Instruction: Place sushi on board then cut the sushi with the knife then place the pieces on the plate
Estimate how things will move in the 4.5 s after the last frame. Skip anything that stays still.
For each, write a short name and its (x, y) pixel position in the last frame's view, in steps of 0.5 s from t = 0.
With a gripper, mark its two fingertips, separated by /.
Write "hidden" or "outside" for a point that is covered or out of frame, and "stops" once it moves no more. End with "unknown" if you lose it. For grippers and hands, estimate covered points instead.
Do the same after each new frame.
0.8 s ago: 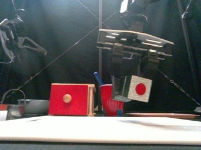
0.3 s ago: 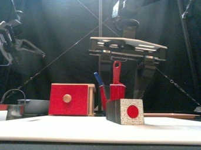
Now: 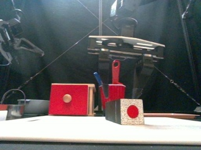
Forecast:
robot's left gripper: (37, 56)/(36, 56) (39, 52)/(39, 52) (42, 53)/(42, 53) (44, 52)/(44, 52) (43, 54)/(43, 54) (42, 57)/(42, 57) (39, 60)/(40, 60) (39, 61)/(39, 61) (39, 62)/(39, 62) (37, 64)/(37, 64)
robot's right gripper: (100, 90)/(129, 95) (117, 59)/(141, 66) (158, 66)/(166, 73) (147, 67)/(146, 70) (130, 68)/(125, 70) (119, 69)/(115, 71) (112, 74)/(109, 75) (112, 73)/(110, 73) (112, 73)/(111, 73) (111, 71)/(110, 71)

